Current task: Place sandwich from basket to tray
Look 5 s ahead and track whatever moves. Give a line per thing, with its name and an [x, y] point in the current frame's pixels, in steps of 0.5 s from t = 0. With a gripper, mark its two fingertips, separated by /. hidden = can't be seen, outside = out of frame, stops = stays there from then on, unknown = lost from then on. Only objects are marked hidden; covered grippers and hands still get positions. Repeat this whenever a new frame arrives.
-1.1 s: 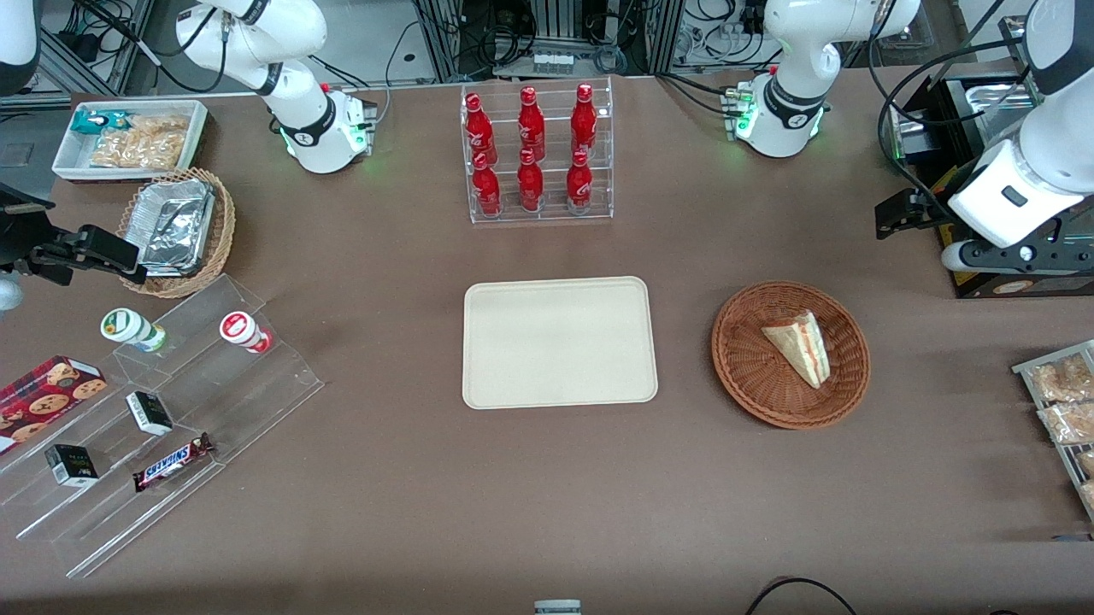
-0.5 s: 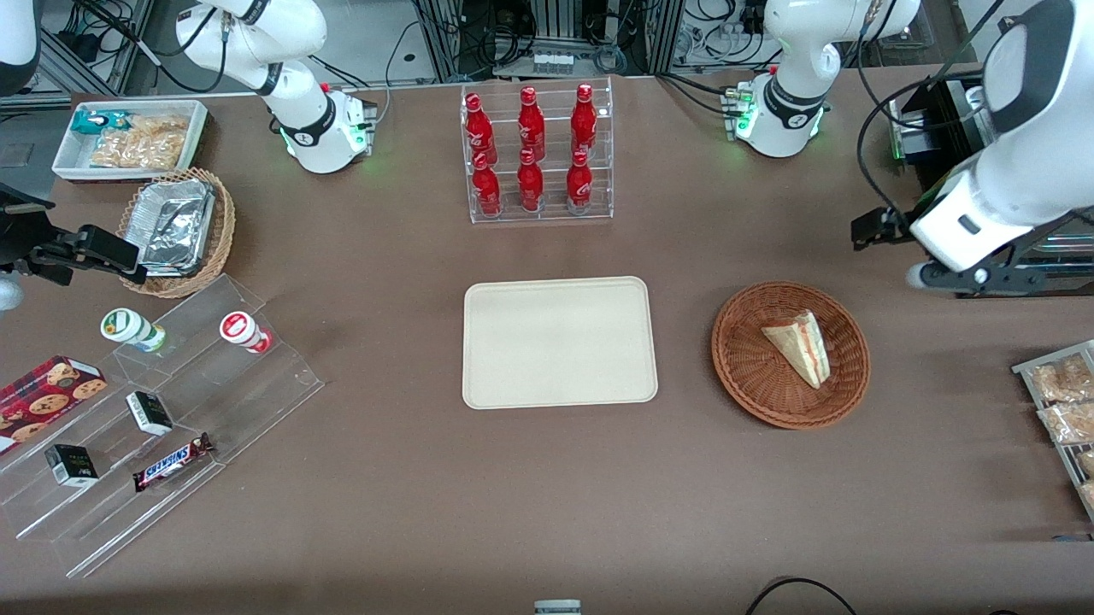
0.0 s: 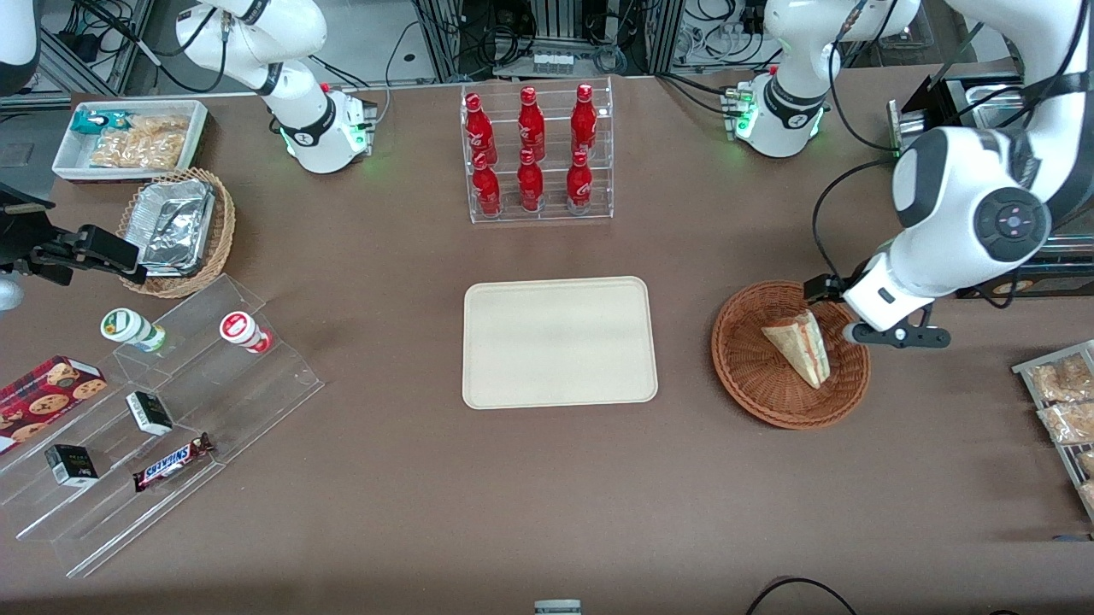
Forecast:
wedge sandwich: [800, 347] [800, 347] [800, 347] [800, 347] [766, 348] [703, 350] [641, 353] [589, 348] [563, 342] stops
gripper: [812, 301]/[867, 304] [795, 318]/[843, 313] [794, 343]/[829, 317] [786, 345]/[814, 318] [796, 340]/[807, 335] [749, 340]/[757, 339] [641, 332]/[649, 331] [581, 326]/[588, 325] [558, 320]/[565, 319] [541, 329]/[572, 323] [577, 348]/[624, 332]

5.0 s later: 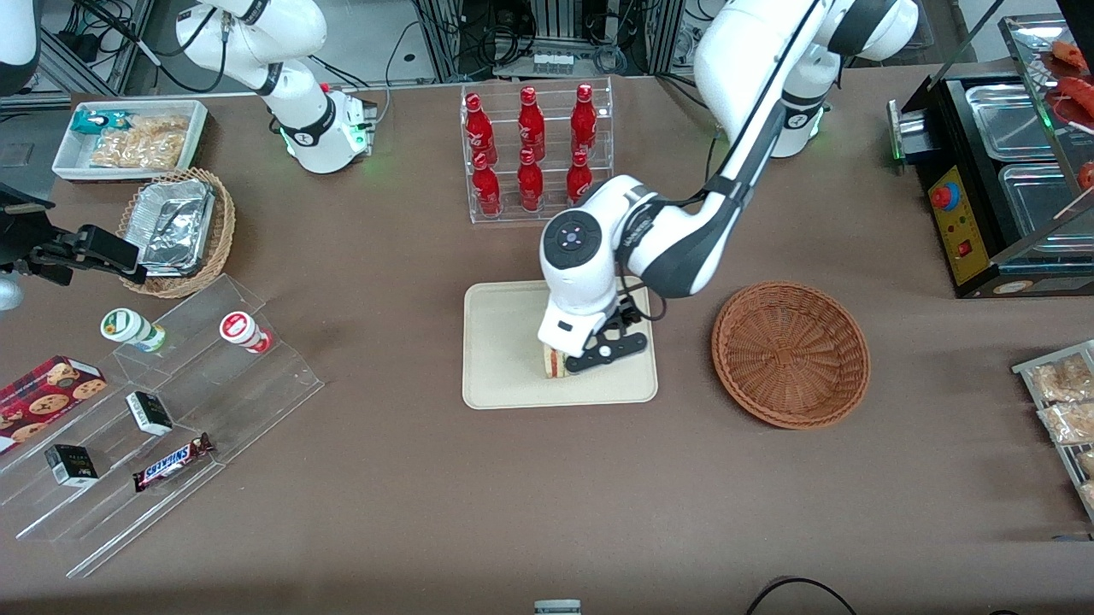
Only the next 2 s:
gripper: [574, 347]/[621, 331] [650, 365]/[698, 342] [705, 344]/[759, 326] [766, 309]/[826, 296] [845, 259]/[912, 257]

